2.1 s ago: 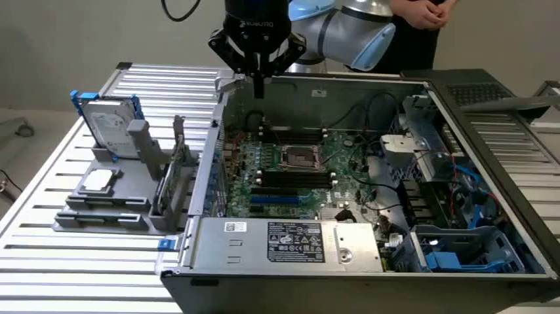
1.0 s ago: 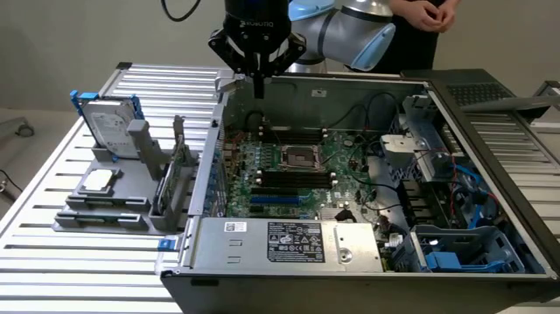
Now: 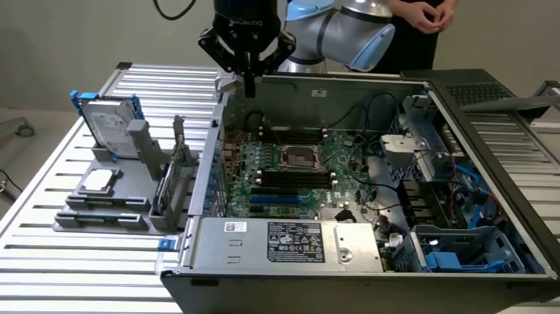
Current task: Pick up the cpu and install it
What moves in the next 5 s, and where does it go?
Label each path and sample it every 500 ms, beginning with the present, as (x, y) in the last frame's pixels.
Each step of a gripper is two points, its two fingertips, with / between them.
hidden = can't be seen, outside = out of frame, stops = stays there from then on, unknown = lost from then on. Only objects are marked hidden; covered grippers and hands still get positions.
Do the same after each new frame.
gripper: (251, 96)/(251, 96) (239, 94)/(238, 94) (224, 92)/(224, 92) (210, 90)/(210, 90) (196, 88)/(195, 88) (182, 87)/(181, 87) (168, 85)/(167, 85) (153, 85)/(153, 85) (139, 85)/(139, 85) (124, 84)/(123, 84) (108, 85)/(108, 85)

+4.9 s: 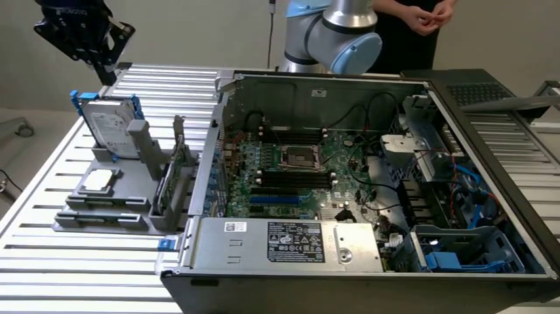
gripper: (111, 85)/(111, 85) (96, 86)/(96, 86) (83, 89)/(82, 89) (71, 91)/(71, 91) (67, 94)/(66, 94) (67, 94)/(66, 94) (67, 94)/(66, 94) (68, 94)/(65, 94) (75, 95)/(58, 93) (79, 98)/(56, 96) (81, 104)/(58, 101)

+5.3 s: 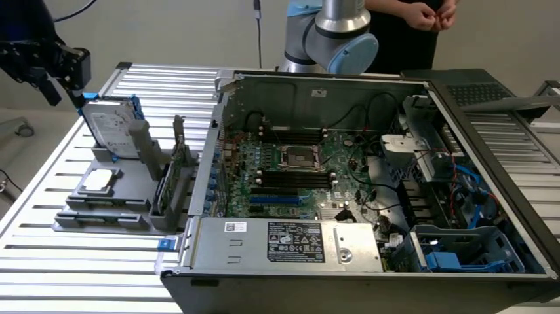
gripper: (82, 107)/(59, 105) (83, 113)/(60, 111) (88, 118)/(57, 115) (89, 124)/(59, 121) (91, 129)/(61, 126) (92, 134)/(62, 131) (93, 139)/(64, 136) (95, 144)/(65, 141) (96, 149)/(67, 146) (97, 154)/(68, 151) (98, 159)/(70, 156)

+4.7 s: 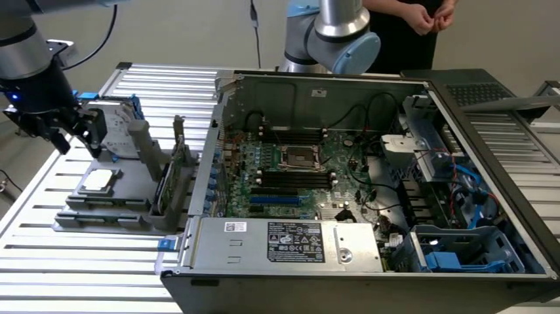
gripper: (98, 156)/(69, 154) (99, 161)/(71, 158) (101, 164)/(73, 162) (103, 168)/(75, 165) (105, 171)/(77, 169) (107, 175)/(79, 172) (110, 178)/(83, 175) stops

